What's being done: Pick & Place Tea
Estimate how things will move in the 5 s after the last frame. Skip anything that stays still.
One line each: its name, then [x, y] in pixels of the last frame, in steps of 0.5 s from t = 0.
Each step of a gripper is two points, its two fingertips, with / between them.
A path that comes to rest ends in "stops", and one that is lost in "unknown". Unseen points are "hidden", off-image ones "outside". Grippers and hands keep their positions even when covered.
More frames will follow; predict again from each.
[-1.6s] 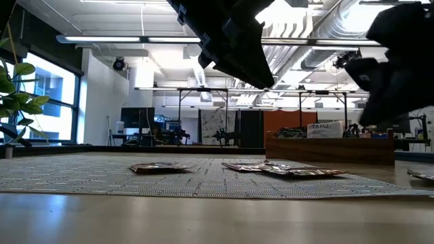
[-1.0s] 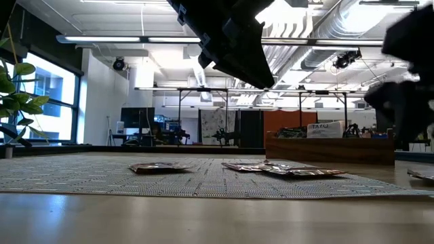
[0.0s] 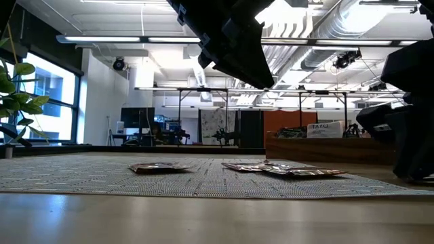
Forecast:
yellow and red tea packet: [429, 177] [373, 135] [346, 118] [357, 131] [350, 115] [344, 98] [366, 109] [370, 117] [364, 123] [365, 136] [367, 140]
robot's left gripper: [264, 86]/[270, 84] [263, 86]/[270, 84] [262, 87]/[269, 85] [262, 87]/[269, 85] [262, 87]/[269, 85] [262, 87]/[269, 85] [266, 108]/[273, 107] [272, 104]/[280, 103] stops
robot's right gripper: [429, 197]/[413, 194] [351, 132]/[351, 131] [349, 93]/[349, 93] [363, 116]/[363, 116] [365, 117]/[365, 117] [348, 81]/[348, 81] [378, 78]/[378, 78] [368, 99]/[368, 99] [367, 102]/[367, 102] [367, 115]/[368, 114] [347, 92]/[349, 88]

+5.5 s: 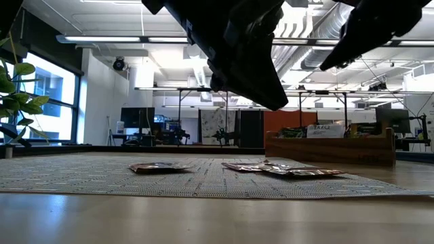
yellow and red tea packet: [254, 167] [254, 167] [257, 165] [258, 164] [259, 163] [276, 155] [305, 142] [333, 128] [354, 127] [367, 130] [372, 138]
robot's left gripper: [277, 107]/[284, 103] [233, 135]/[240, 134] [228, 168]/[236, 169] [232, 166]/[240, 167] [232, 166]/[240, 167] [233, 166]/[241, 166] [234, 165]/[241, 166] [234, 165]/[242, 165] [239, 163]/[247, 163] stops
robot's right gripper: [323, 71]/[322, 71] [298, 106]/[301, 107] [274, 154]/[279, 156] [267, 152]/[273, 156] [271, 155]/[277, 158] [263, 166]/[268, 169] [266, 163]/[266, 163] [323, 116]/[323, 116] [375, 97]/[375, 97] [370, 108]/[370, 108] [377, 112]/[377, 110]

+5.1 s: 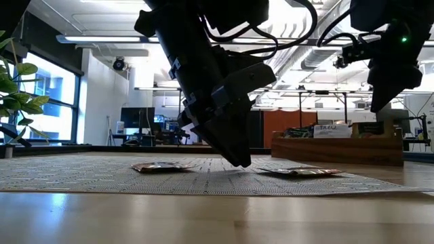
yellow and red tea packet: [302, 172] [302, 172] [302, 172] [301, 172] [301, 171] [303, 170] [301, 174] [299, 175] [298, 176] [283, 173] [277, 169]
yellow and red tea packet: [162, 167] [162, 167] [162, 167] [162, 167] [162, 167] [161, 167] [159, 167] [159, 167] [159, 167] [148, 167] [148, 167]
robot's left gripper: [238, 163]/[247, 164] [240, 163]/[247, 164] [260, 159]/[268, 156] [257, 163]/[268, 157] [265, 169]/[278, 163] [269, 167]/[281, 161] [271, 165]/[277, 163] [275, 139]/[275, 139] [227, 80]/[227, 80] [213, 74]/[213, 74] [213, 74]/[213, 74]
robot's right gripper: [376, 111]/[376, 108] [340, 92]/[341, 92] [332, 116]/[327, 124] [306, 169]/[299, 168] [304, 182]/[300, 179] [310, 182]/[305, 180] [305, 173]/[300, 170] [301, 147]/[293, 147] [270, 144]/[256, 145] [268, 205]/[251, 197] [260, 197]/[259, 197]

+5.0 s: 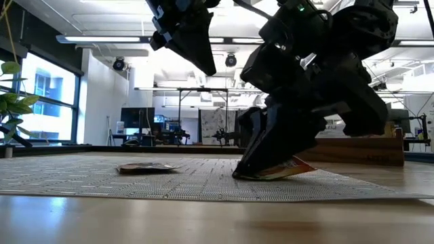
yellow and red tea packet: [277, 169] [313, 77] [352, 116] [367, 131] [368, 132] [368, 133] [368, 134] [368, 134] [368, 134] [370, 135] [373, 136]
yellow and red tea packet: [148, 167] [165, 167] stops
robot's right gripper: [260, 197]/[259, 197] [290, 86]/[290, 86] [343, 115]/[343, 115] [342, 113]/[342, 113] [349, 115]/[351, 114] [341, 105]/[345, 102] [341, 106]/[341, 104] [333, 116]/[334, 117] [355, 116]/[355, 114] [364, 137]/[360, 134] [368, 132]/[364, 128]

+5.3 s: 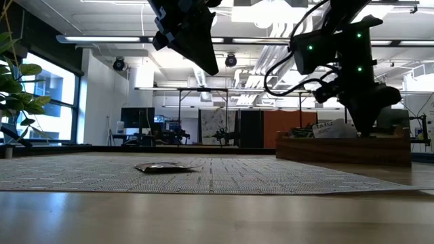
yellow and red tea packet: [380, 141] [391, 141] [397, 142] hidden hidden [396, 142] stops
yellow and red tea packet: [374, 137] [384, 137] [388, 135] [386, 128] [390, 130] [396, 142] stops
wooden tea box: [344, 149] [352, 150] [358, 150] stops
robot's left gripper: [215, 73]/[215, 73] [214, 73]/[214, 73] [214, 73]/[215, 73] [215, 73]/[215, 73] [213, 74]/[214, 74] [215, 73]/[215, 73] [215, 73]/[215, 73] [185, 86]/[185, 86] [138, 117]/[138, 117] [154, 128]/[154, 128] [134, 174]/[134, 174]
robot's right gripper: [369, 134]/[364, 130] [376, 136]/[375, 135] [392, 123]/[392, 123] [389, 101]/[389, 101] [396, 103]/[396, 103] [414, 122]/[415, 120] [367, 95]/[370, 92] [287, 87]/[289, 89] [268, 97]/[268, 101] [215, 137]/[217, 139] [205, 168]/[209, 169]

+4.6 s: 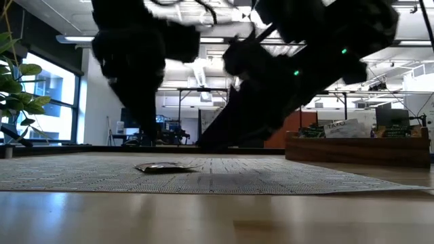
yellow and red tea packet: [165, 167] [164, 167] [169, 164] [168, 166] [165, 164] [180, 164] [207, 147] [297, 100] [384, 89] [393, 107] [394, 117]
robot's left gripper: [152, 136]/[152, 136] [139, 175]/[139, 175] [153, 173]/[153, 173] [152, 160]/[152, 160] [149, 160]/[149, 160] [170, 165]/[170, 165] [166, 164]/[166, 164] [163, 160]/[163, 160] stops
robot's right gripper: [201, 143]/[204, 145] [207, 169]/[212, 170] [202, 165]/[206, 166] [199, 159]/[205, 161] [200, 161]/[207, 165] [191, 154]/[198, 160] [197, 152]/[198, 152] [286, 75]/[286, 75] [385, 77]/[385, 77] [388, 93]/[388, 93] [390, 103]/[390, 103]

